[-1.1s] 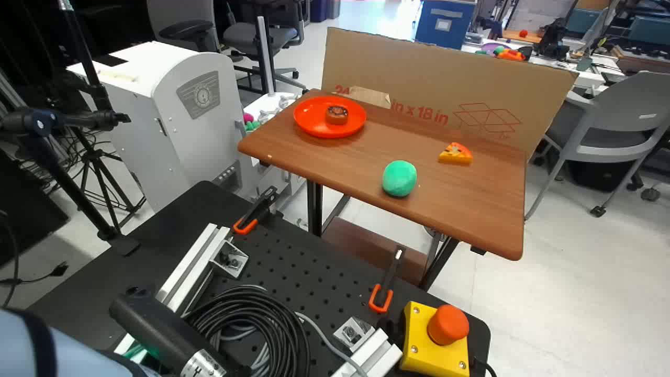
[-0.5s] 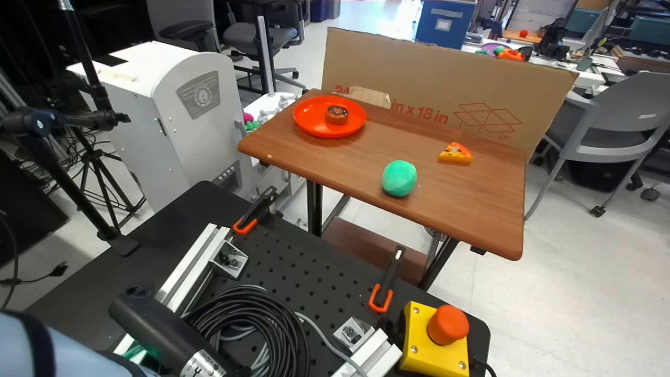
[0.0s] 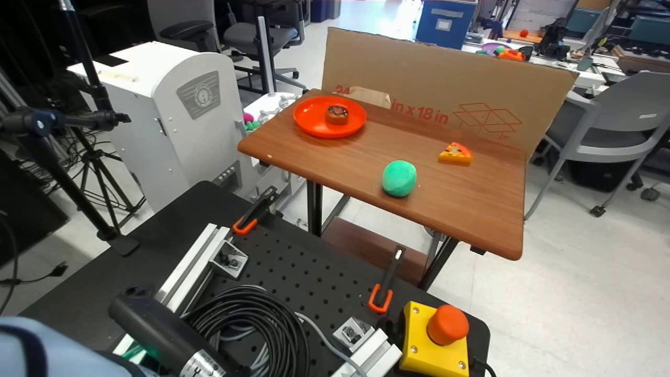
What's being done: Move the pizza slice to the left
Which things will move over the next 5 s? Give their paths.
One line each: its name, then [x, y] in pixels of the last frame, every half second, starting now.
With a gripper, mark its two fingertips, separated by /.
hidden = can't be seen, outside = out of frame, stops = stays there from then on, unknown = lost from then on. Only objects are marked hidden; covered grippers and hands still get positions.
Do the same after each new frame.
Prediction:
orange toy pizza slice: [455, 154] [455, 154] [455, 154] [455, 154] [455, 154] [455, 154] [455, 153] [455, 151] [446, 139] [417, 117] [405, 128]
gripper: outside outside [473, 63]/[438, 47] [480, 99]/[448, 84] [466, 125]/[438, 110] [464, 146]/[437, 131] [466, 160]/[439, 145] [463, 157]/[446, 147] [456, 148]/[440, 139] [418, 115]/[402, 108] [411, 138]/[395, 132]

